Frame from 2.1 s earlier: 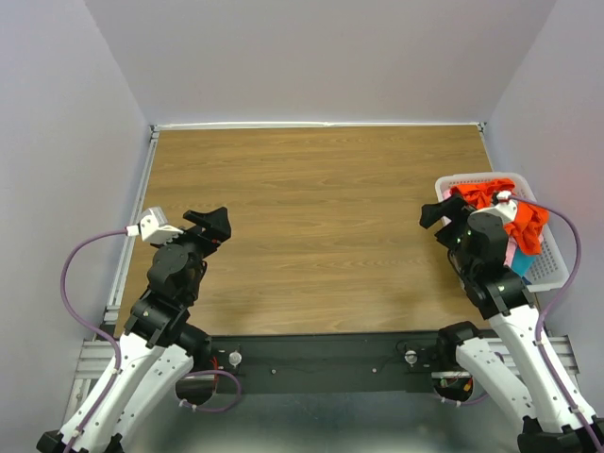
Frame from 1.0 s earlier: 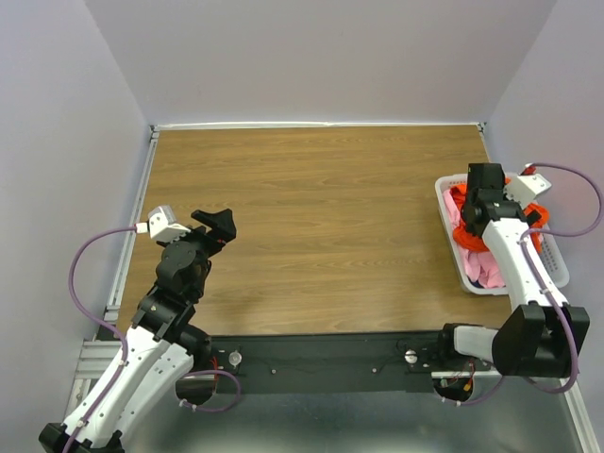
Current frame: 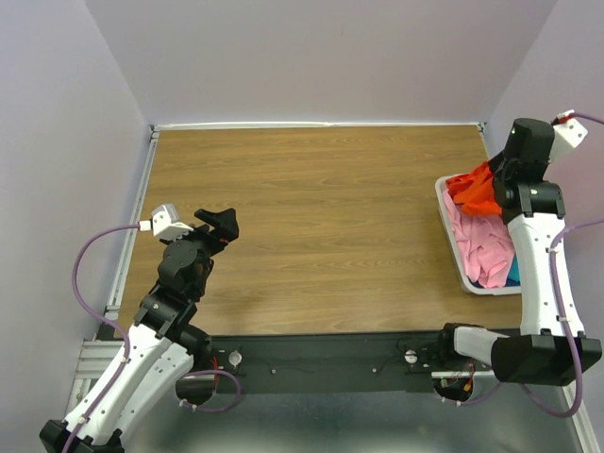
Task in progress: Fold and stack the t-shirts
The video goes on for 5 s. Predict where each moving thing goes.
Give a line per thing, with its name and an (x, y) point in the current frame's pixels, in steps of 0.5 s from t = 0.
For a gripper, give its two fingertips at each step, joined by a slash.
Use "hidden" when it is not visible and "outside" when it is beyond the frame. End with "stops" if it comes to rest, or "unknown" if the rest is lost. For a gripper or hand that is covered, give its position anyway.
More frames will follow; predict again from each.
orange t-shirt: (496, 191) (414, 144) (312, 167) (326, 215) stops
robot's left gripper: (208, 224)/(232, 209) (208, 223)/(233, 209) (213, 224)/(237, 210) (216, 237)/(238, 222) (240, 234)/(264, 222) (254, 224)/(274, 217) (255, 228)/(270, 223) (260, 226)/(267, 224) (264, 223)/(264, 223) (262, 213)/(262, 213) (261, 217)/(261, 217)
robot's right gripper: (506, 159)/(506, 159) (430, 99)/(430, 99) (316, 114)/(316, 114) (361, 209)/(391, 207) (372, 225)/(401, 232) (373, 237)/(401, 246) (373, 236)/(402, 245) (374, 236)/(402, 245) (376, 237)/(404, 245) (373, 239)/(401, 247) (356, 262)/(382, 265)

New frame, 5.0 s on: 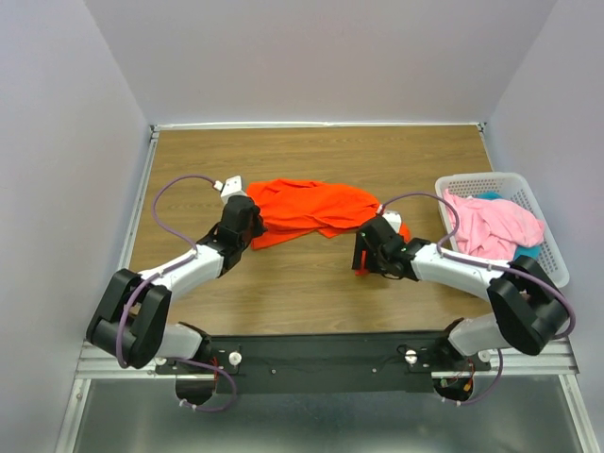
orange t-shirt: (326, 215) (320, 196) (315, 185) (314, 207) (314, 228) (316, 224) (316, 224) (316, 224) (318, 211) (319, 200) (319, 200)
robot's left gripper: (261, 217)/(261, 217) (253, 185)/(253, 185) (179, 136)/(179, 136) (137, 143)/(137, 143) (206, 135)/(206, 135) (205, 158)/(230, 143) (210, 210)/(235, 196) (219, 228)/(242, 214) (225, 214)/(246, 202) (224, 202)/(247, 189) (209, 235)/(232, 218)
robot's right gripper: (356, 262)/(382, 265) (386, 206)/(386, 206) (438, 116)/(438, 116) (463, 93)/(463, 93) (361, 105)/(361, 105) (348, 150)/(375, 151) (364, 197)/(391, 202) (364, 222)/(391, 229) (359, 204)/(385, 210) (356, 185)/(382, 190) (378, 173)/(407, 180)

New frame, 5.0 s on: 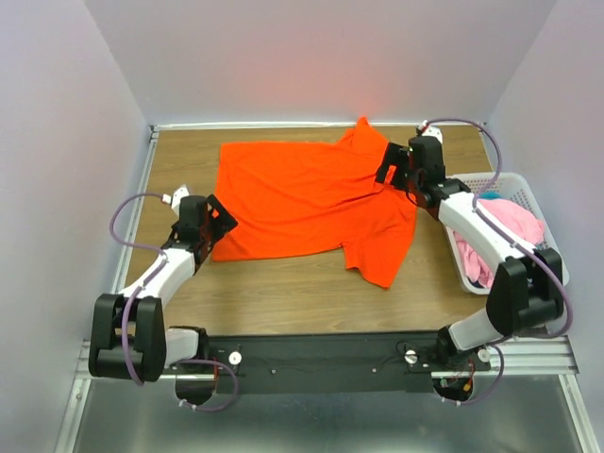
orange t-shirt: (319, 200) (319, 200) (319, 200) (319, 200) (318, 199) (317, 198) (316, 193) (314, 183) (311, 186) (309, 220) (309, 253)
robot's left gripper: (209, 235)/(232, 218) (208, 263)/(226, 246) (218, 252)/(219, 251) (216, 244)/(216, 244) (209, 234)/(209, 234) (208, 234)/(208, 234) (208, 234)/(208, 234) (206, 206)/(206, 206) (174, 133)/(174, 133) (124, 142)/(124, 142) (150, 133)/(150, 133)
robot's right gripper: (378, 173)/(407, 180) (381, 188)/(410, 197) (381, 190)/(410, 199) (375, 209)/(404, 217) (374, 275)/(405, 279) (367, 290)/(394, 291) (372, 286)/(379, 286) (371, 233)/(371, 233) (418, 138)/(418, 138) (486, 102)/(486, 102) (444, 88)/(444, 88)

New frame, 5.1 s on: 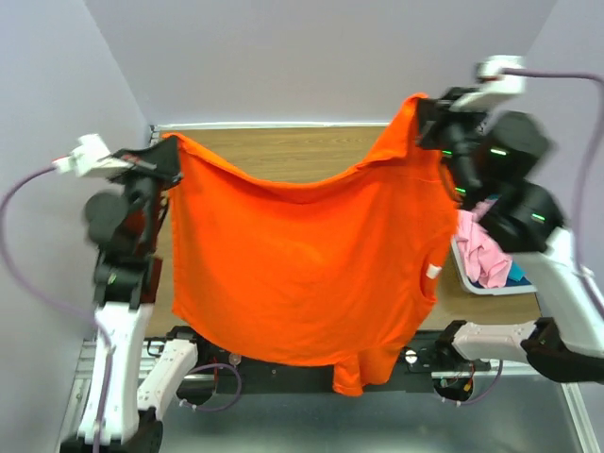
orange t-shirt: (309, 260) (300, 247) (300, 237) (298, 240) (297, 246) (296, 252) stops
robot's left gripper: (173, 135)/(173, 135) (212, 169)/(212, 169) (213, 155)/(213, 155) (211, 170)/(211, 170) (204, 179)/(204, 179) (200, 186)/(200, 186) (182, 210)/(205, 192) (197, 187)/(220, 171) (205, 200)/(227, 185) (200, 201)/(222, 186) (200, 201)/(222, 186)
robot's right gripper: (417, 98)/(417, 98) (371, 161)/(371, 161) (366, 150)/(366, 150) (373, 167)/(373, 167) (376, 192)/(376, 192) (371, 233)/(371, 233) (371, 250)/(391, 258) (354, 205)/(382, 212) (372, 201)/(375, 202) (388, 201)/(395, 203) (363, 195)/(380, 195)

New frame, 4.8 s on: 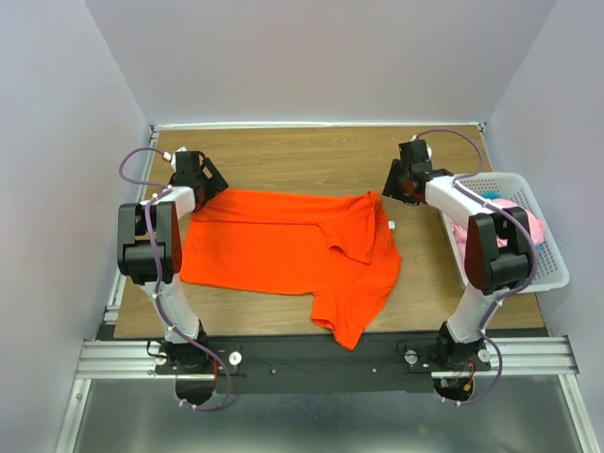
robot's left gripper: (200, 201)/(222, 186) (200, 201)/(222, 186) (199, 201)/(221, 186) (197, 201)/(219, 186) (195, 201)/(217, 186) (192, 203)/(215, 187) (192, 217)/(216, 200) stops
robot's right gripper: (384, 194)/(398, 198) (363, 199)/(378, 196) (377, 194)/(377, 194) (383, 190)/(384, 190) (379, 180)/(402, 190) (351, 236)/(375, 236) (361, 245)/(373, 245) (364, 245)/(368, 245) (364, 245)/(368, 245) (365, 244)/(365, 244) (360, 250)/(361, 250)

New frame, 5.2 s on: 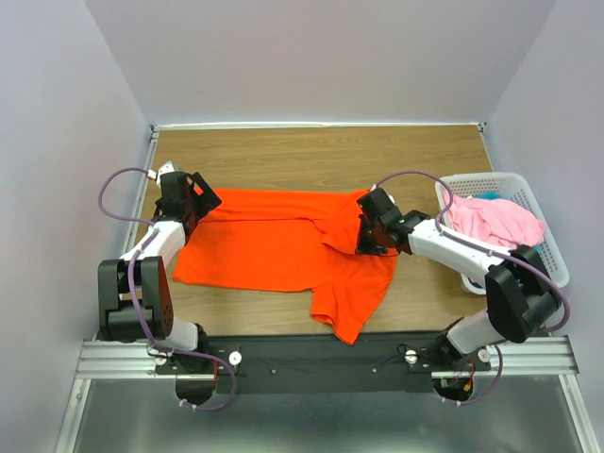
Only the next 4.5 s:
orange t-shirt: (293, 249) (293, 250) (294, 250) (298, 245) (306, 235) (310, 226) stops
robot's left gripper: (192, 213)/(216, 197) (192, 213)/(216, 197) (193, 206)/(216, 190) (203, 199)/(225, 185) (205, 195)/(227, 180) (204, 180)/(226, 166) (197, 227)/(219, 208) (199, 263)/(218, 241) (193, 271)/(211, 247) (195, 274)/(210, 253)
robot's right gripper: (357, 251)/(358, 251) (360, 253)/(364, 253) (343, 220)/(374, 225) (351, 202)/(378, 207) (363, 178)/(388, 186) (366, 170)/(391, 178) (374, 190)/(401, 197) (378, 201)/(404, 210) stops

